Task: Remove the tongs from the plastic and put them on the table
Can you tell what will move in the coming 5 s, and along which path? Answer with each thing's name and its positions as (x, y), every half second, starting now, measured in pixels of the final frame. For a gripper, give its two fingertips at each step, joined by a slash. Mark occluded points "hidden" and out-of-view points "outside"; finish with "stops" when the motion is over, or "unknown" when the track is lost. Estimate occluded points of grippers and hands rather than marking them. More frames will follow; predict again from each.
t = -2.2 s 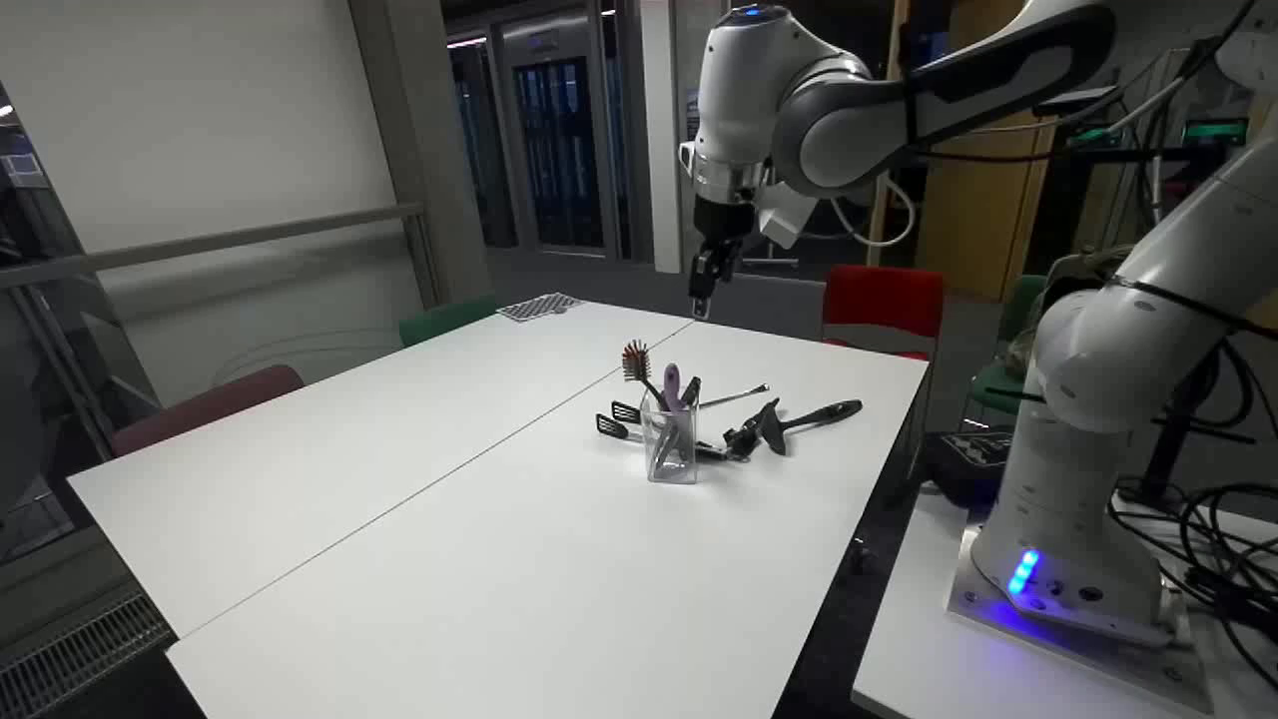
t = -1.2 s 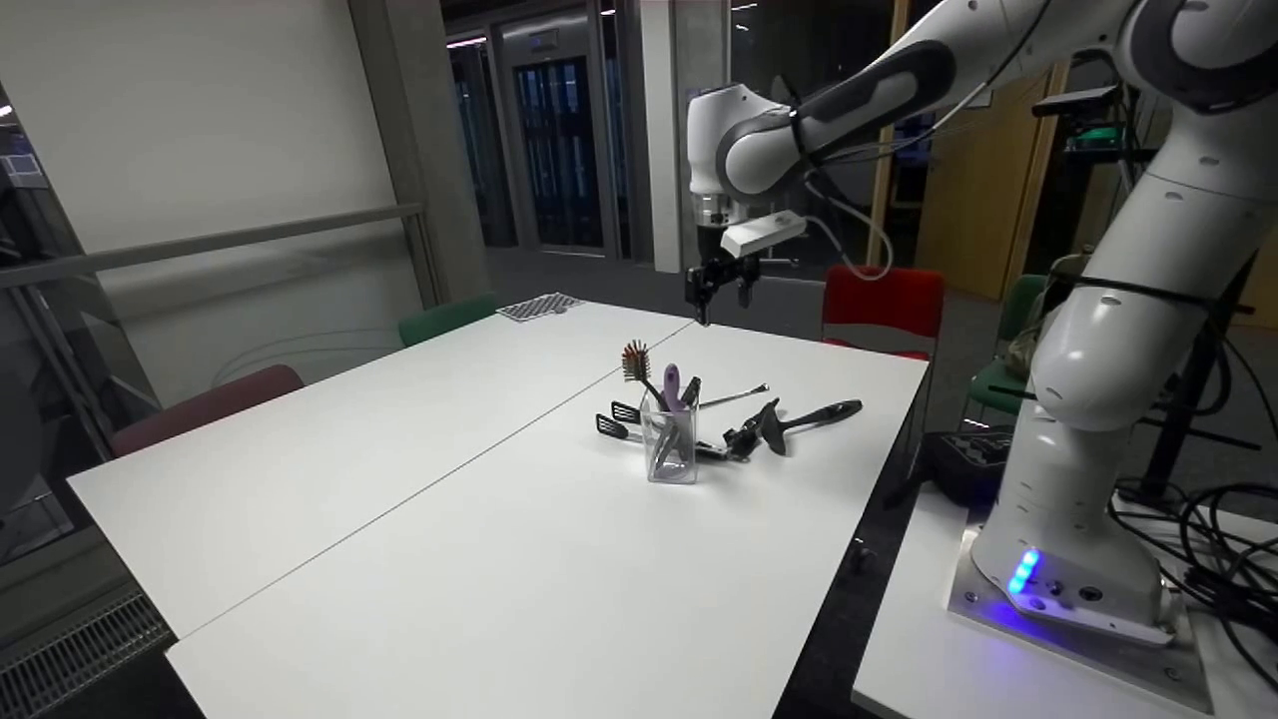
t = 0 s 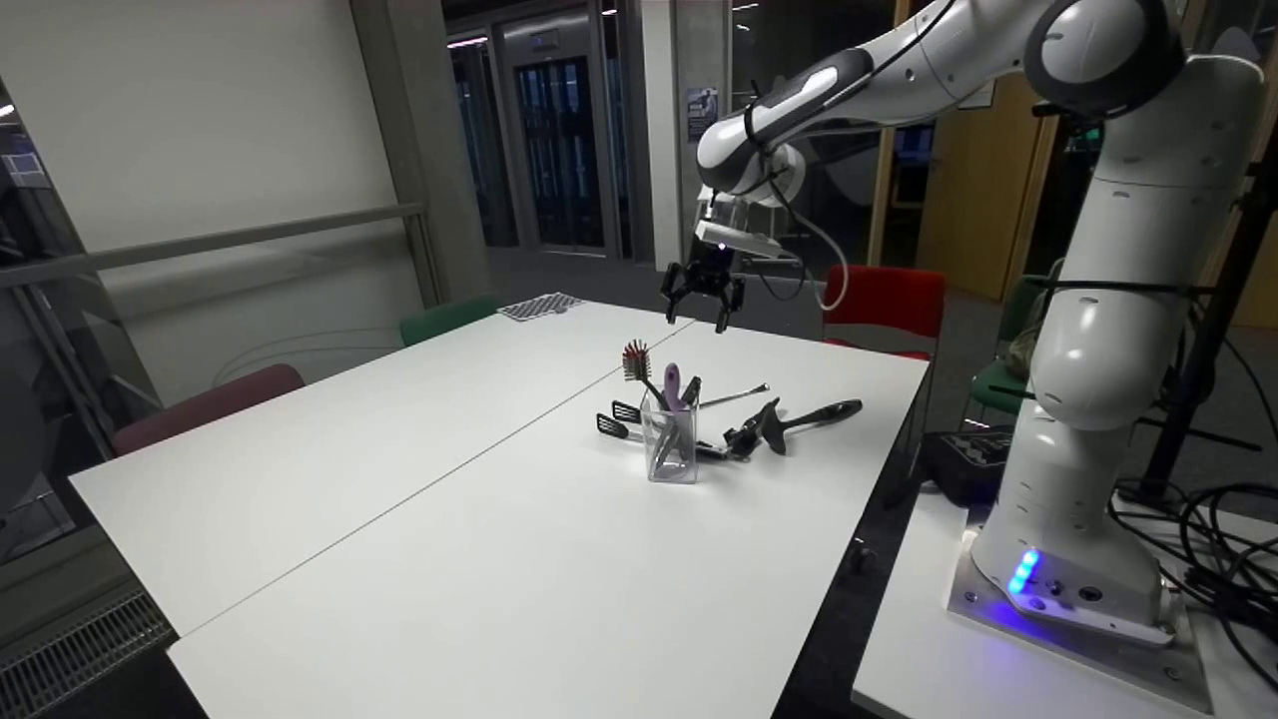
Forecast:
metal tongs: (675, 425) (675, 425) (675, 425) (675, 425) (675, 425) (673, 425) (671, 424) (669, 421) (663, 379) (665, 331) (703, 334)
gripper: (717, 333)/(673, 325) (722, 345)/(682, 327) (711, 358)/(673, 340) (707, 375)/(668, 359) (709, 382)/(669, 367) (705, 385)/(672, 373) (692, 385)/(682, 381) (691, 383)/(683, 379) (686, 344)/(678, 340) (691, 297)/(683, 293) (722, 293)/(714, 289)

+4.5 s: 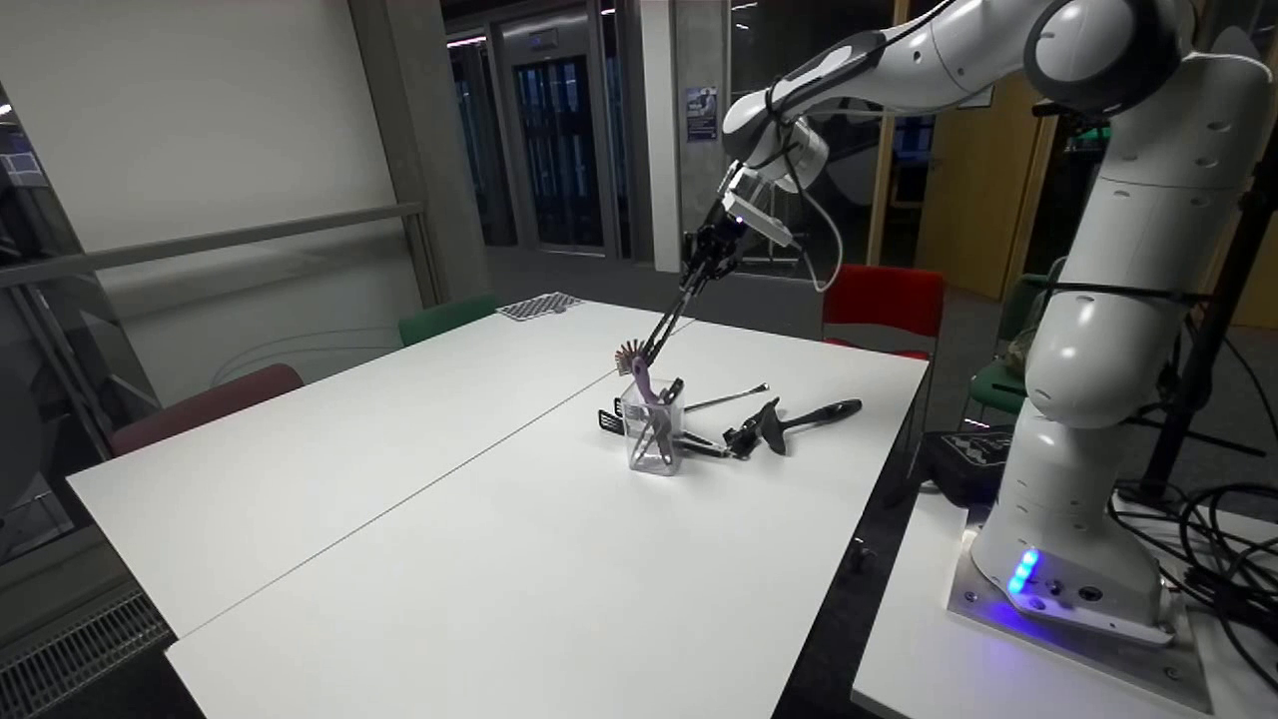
metal tongs: (665, 328) (706, 334) (747, 341) (791, 356) (828, 333) (829, 336) (825, 344) (817, 337) (815, 315) (821, 306) (798, 285)
gripper: (692, 295)/(684, 291) (725, 294)/(717, 291) (765, 313)/(757, 310) (799, 331)/(791, 329) (827, 308)/(820, 307) (824, 322)/(818, 323) (828, 326)/(822, 328) (799, 318)/(793, 317) (808, 298)/(802, 296) (829, 295)/(825, 292) (792, 265)/(787, 261)

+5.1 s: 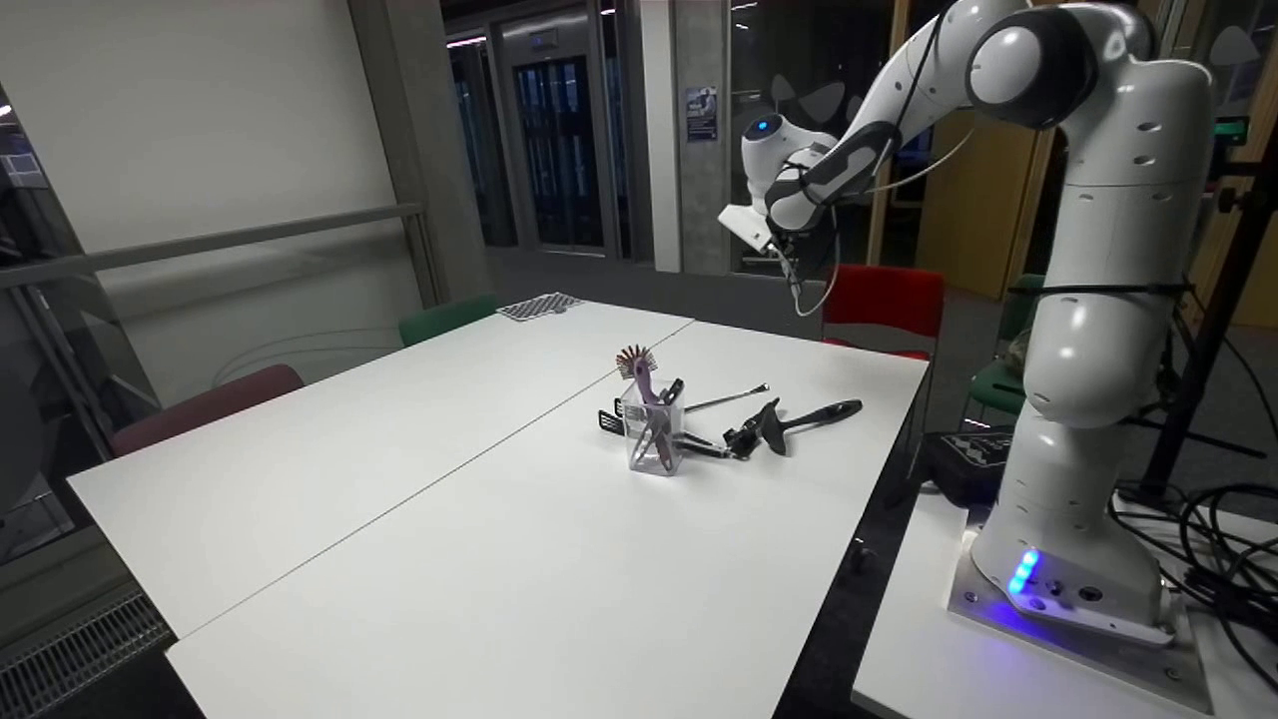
metal tongs: (789, 274) (754, 245) (733, 243) (738, 270) (740, 289) (739, 275) (739, 272) (734, 313) (722, 332) (715, 332) (710, 342)
gripper: (783, 255)/(777, 251) (752, 235)/(746, 230) (737, 236)/(731, 230) (736, 240)/(730, 234) (749, 285)/(746, 278) (748, 248)/(747, 241) (761, 236)/(760, 231) (756, 300)/(753, 296) (741, 304)/(738, 299) (738, 307)/(735, 303) (732, 324)/(730, 319)

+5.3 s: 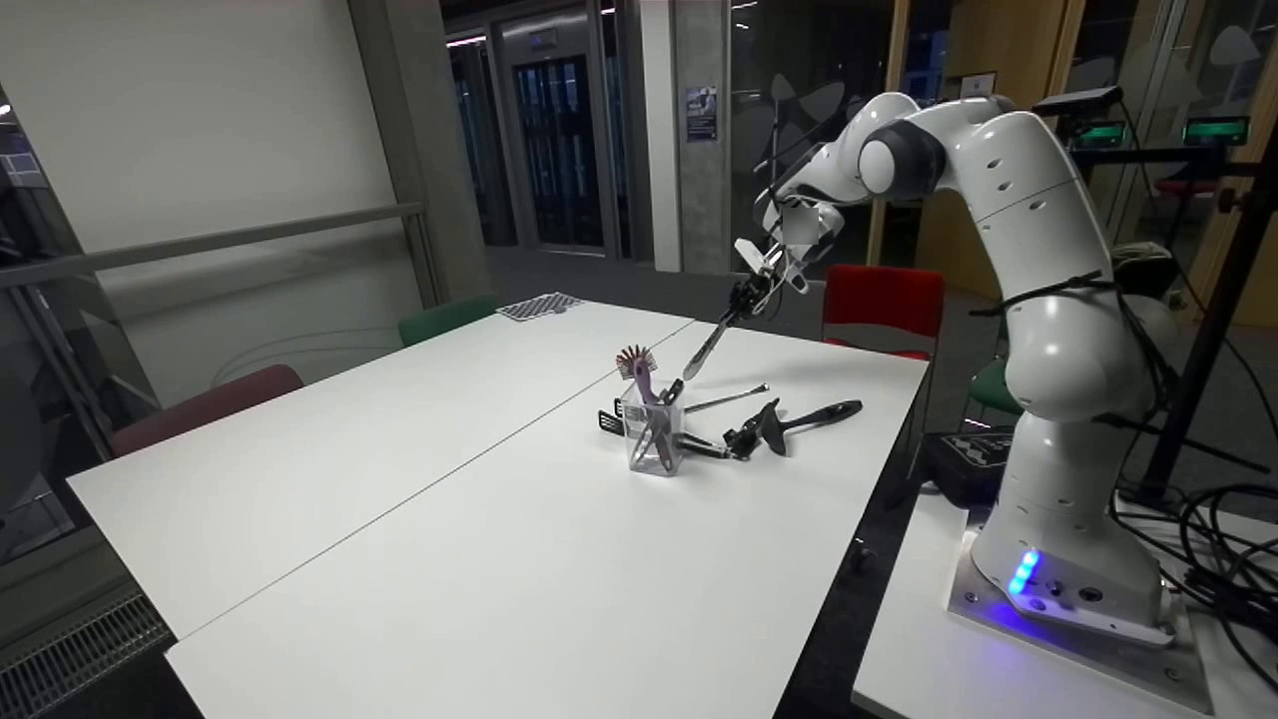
metal tongs: (707, 347) (695, 358) (694, 344) (694, 375) (711, 389) (720, 373) (720, 365) (720, 372) stops
gripper: (726, 325)/(723, 321) (720, 331)/(718, 327) (717, 323)/(716, 319) (723, 364)/(720, 362) (744, 383)/(741, 380) (752, 356)/(748, 354) (749, 334)/(744, 332) (749, 338)/(743, 335) (729, 362)/(728, 362) (751, 336)/(745, 332) (739, 276)/(719, 260)

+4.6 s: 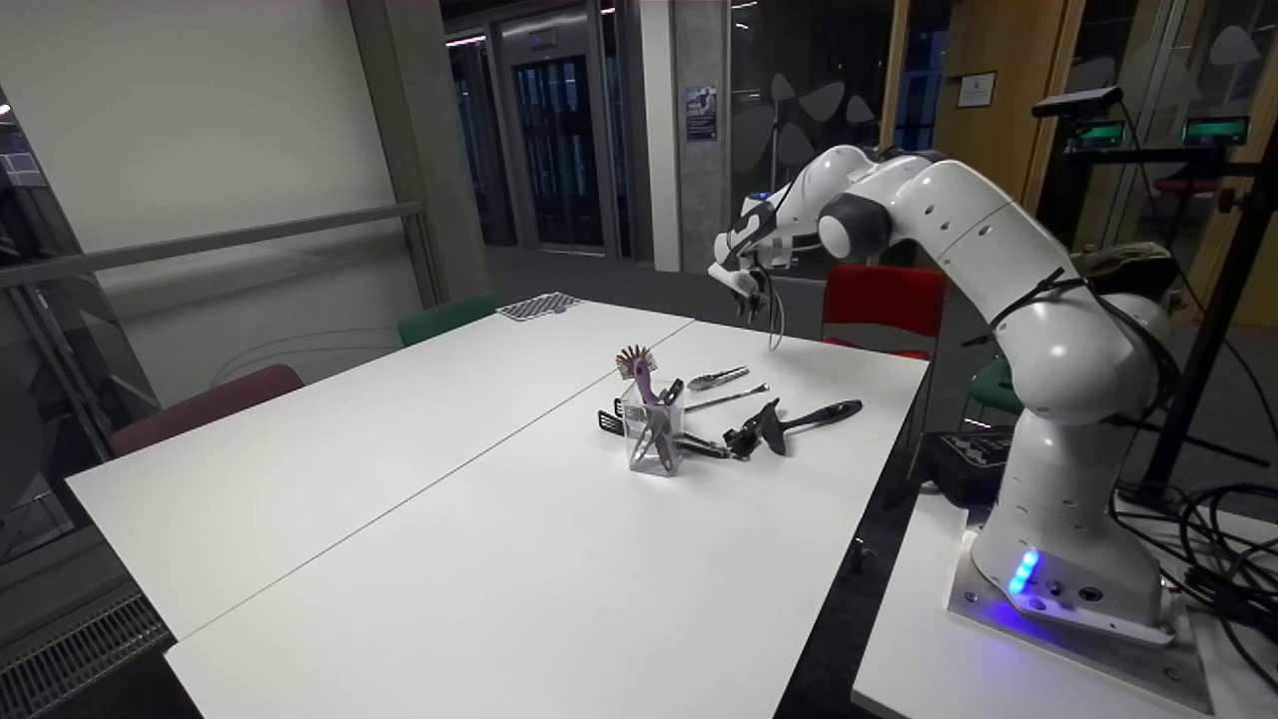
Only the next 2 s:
gripper: (751, 321)/(742, 315) (735, 271)/(712, 252) (734, 286)/(705, 263) (761, 320)/(727, 301) (761, 320)/(727, 302)

